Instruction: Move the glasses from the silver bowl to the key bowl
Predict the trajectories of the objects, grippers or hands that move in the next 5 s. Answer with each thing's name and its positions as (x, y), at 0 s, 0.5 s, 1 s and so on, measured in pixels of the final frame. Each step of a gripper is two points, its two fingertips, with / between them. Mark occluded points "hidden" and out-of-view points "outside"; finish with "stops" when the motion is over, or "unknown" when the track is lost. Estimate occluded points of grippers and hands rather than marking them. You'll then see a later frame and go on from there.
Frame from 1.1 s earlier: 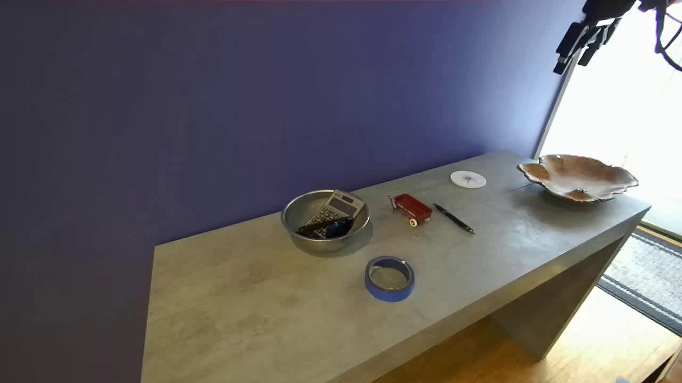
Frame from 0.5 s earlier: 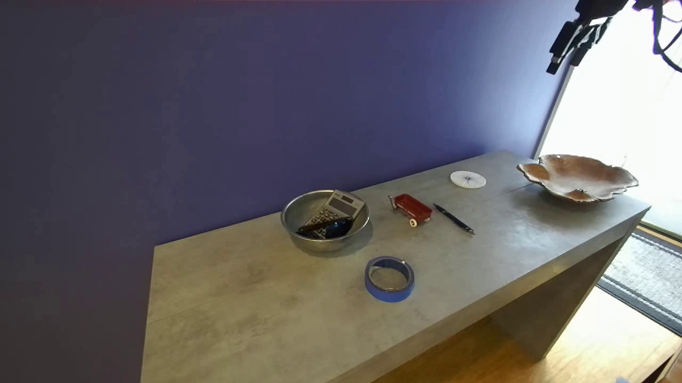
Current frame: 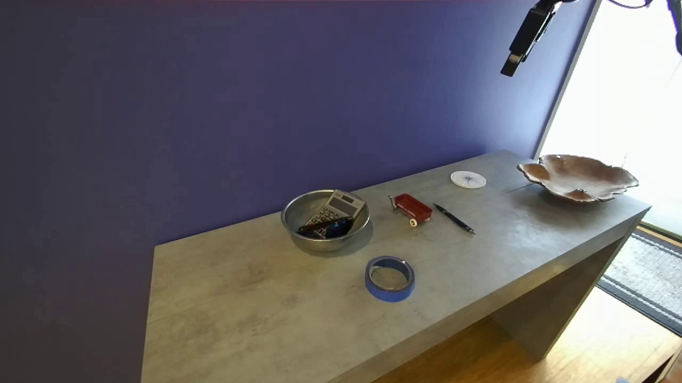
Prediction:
black sunglasses: (326, 228) (326, 228) (326, 228) (326, 228) (326, 228) (326, 228) (326, 228) (326, 228) (327, 228) (321, 216) (343, 200)
gripper: (518, 60)/(506, 73) (461, 64)/(468, 92) (415, 108)/(427, 141) (390, 143)/(404, 177) (337, 217)/(348, 249) (324, 202)/(326, 227) (332, 203)/(331, 220) (333, 216)/(333, 228) (332, 226)/(332, 234) (328, 230)/(327, 231) (336, 167)/(335, 168)

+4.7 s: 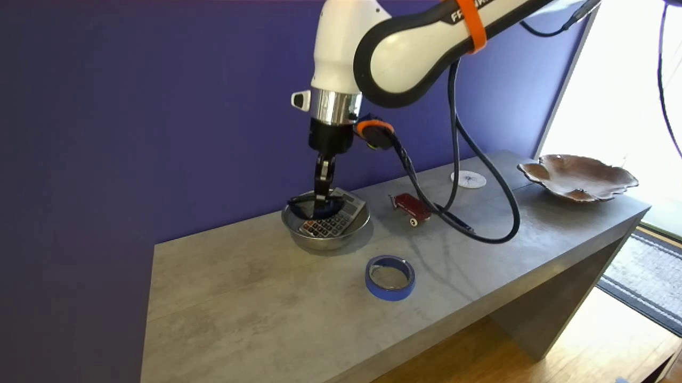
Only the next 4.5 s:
black sunglasses: (317, 206) (366, 194) (411, 184) (436, 183) (460, 178) (482, 170) (515, 153) (544, 141) (548, 139) (564, 137)
gripper: (320, 206)/(320, 208) (369, 157)/(368, 158) (411, 182)/(410, 183) (420, 179)/(419, 180) (477, 182)/(475, 182) (484, 180)/(482, 180) (511, 149)/(510, 148) (542, 136)/(541, 135) (548, 135)/(546, 134) (570, 129)/(570, 129)

